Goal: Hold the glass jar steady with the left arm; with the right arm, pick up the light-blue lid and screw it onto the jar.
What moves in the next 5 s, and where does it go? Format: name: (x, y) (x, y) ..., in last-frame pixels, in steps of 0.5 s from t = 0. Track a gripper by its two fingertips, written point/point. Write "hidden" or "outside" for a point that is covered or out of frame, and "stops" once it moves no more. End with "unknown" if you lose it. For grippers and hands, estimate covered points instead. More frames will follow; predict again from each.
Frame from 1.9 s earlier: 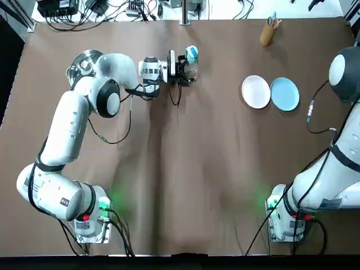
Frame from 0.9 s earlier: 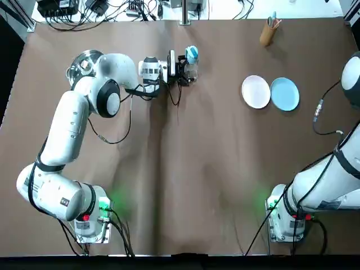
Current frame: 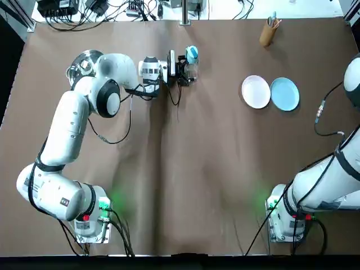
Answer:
glass jar with light-blue lid: (191, 63) (191, 63) (190, 64) (187, 63) (183, 62) (177, 61) stops
left gripper: (195, 66)/(194, 79) (195, 66)/(194, 79) (193, 66)/(192, 79) (190, 65)/(189, 79) (187, 65)/(186, 78) (182, 65)/(180, 78) (184, 63)/(183, 77) (183, 63)/(182, 77) (182, 61)/(181, 77) (181, 60)/(180, 77) (179, 61)/(178, 77)

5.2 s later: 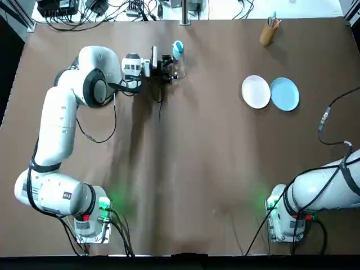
left gripper: (178, 61)/(178, 77) (167, 51)/(168, 65) (157, 39)/(157, 51) (153, 33)/(153, 41) (147, 37)/(146, 41) (136, 43)/(128, 43) (124, 46)/(111, 43) (111, 29)/(93, 27) (109, 26)/(91, 24) (107, 23)/(89, 21) (106, 18)/(87, 15)

